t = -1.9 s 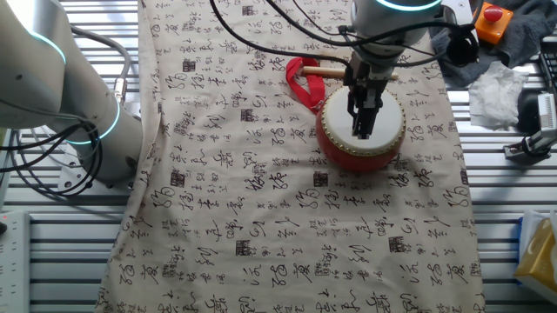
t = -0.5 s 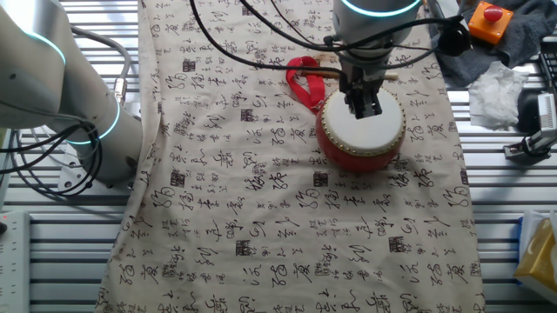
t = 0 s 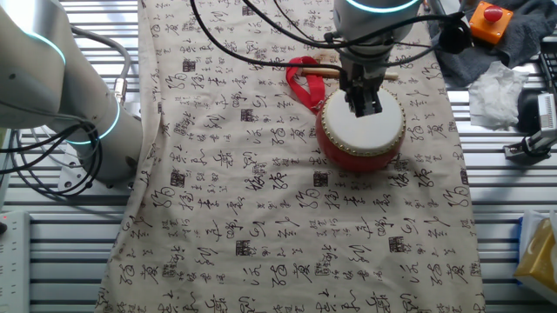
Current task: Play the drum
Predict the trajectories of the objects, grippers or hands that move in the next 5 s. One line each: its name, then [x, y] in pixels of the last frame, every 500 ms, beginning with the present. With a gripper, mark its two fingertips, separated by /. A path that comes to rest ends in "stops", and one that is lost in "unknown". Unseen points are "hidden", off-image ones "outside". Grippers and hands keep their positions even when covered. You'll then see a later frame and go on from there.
gripper: [354, 108]/[354, 108] [355, 104]/[355, 104] [355, 101]/[356, 105] [355, 93]/[360, 110] [361, 84]/[365, 101] [363, 82]/[367, 100] [363, 82]/[367, 99] [362, 82]/[366, 99] [362, 82]/[367, 99] [361, 87]/[365, 95] [363, 87]/[368, 95]

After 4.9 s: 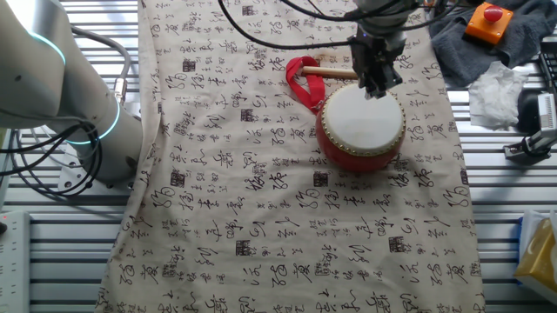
gripper: [363, 87]/[368, 95] [362, 88]/[367, 95] [362, 86]/[367, 94] [355, 63]/[362, 77] [343, 43]/[348, 58] [342, 32]/[344, 42] [341, 32]/[343, 42] [341, 32]/[343, 42] [342, 32]/[344, 42] [342, 32]/[345, 45] [351, 34]/[356, 47]

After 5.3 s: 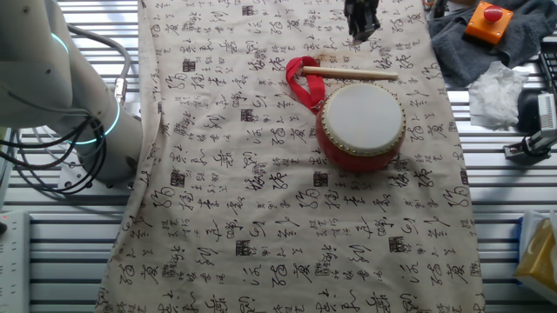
gripper: [352, 37]/[355, 44] [352, 31]/[355, 38] [353, 27]/[356, 34] [354, 27]/[356, 31] [353, 22]/[353, 22] [352, 14]/[352, 14] [351, 15]/[353, 21] [353, 31]/[356, 38] [355, 38]/[358, 45] stops

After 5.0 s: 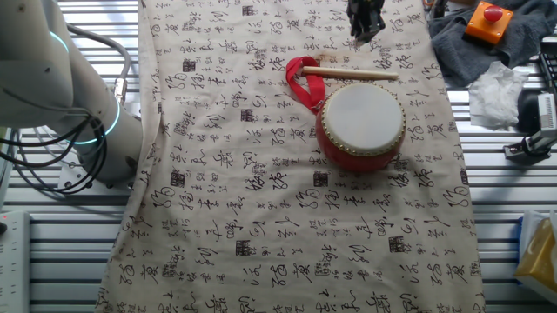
gripper: [354, 37]/[357, 44] [354, 37]/[358, 44] [355, 38]/[358, 44] [362, 44]/[366, 51] [367, 49]/[370, 56] [366, 54]/[367, 62] [353, 59]/[353, 70] [348, 53]/[348, 68] [343, 55]/[343, 69] [337, 57]/[337, 71] [332, 60]/[332, 73]

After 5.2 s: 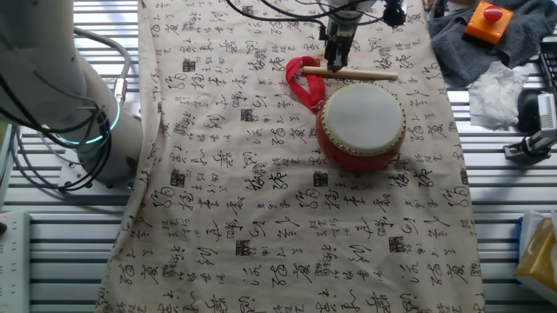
wooden drumstick: [350, 73] [350, 73] [350, 73] [350, 73] [350, 71] [348, 68] [344, 63] [339, 59] [338, 55] [338, 51] [339, 47]
gripper: [331, 63]/[331, 72] [331, 66]/[331, 73] [332, 68]/[332, 75] [332, 70]/[332, 77] [332, 71]/[332, 75] [331, 66]/[331, 70] [325, 62]/[326, 66] [320, 57]/[321, 62] [317, 53]/[317, 58] [318, 50]/[319, 55] [319, 47]/[320, 51]

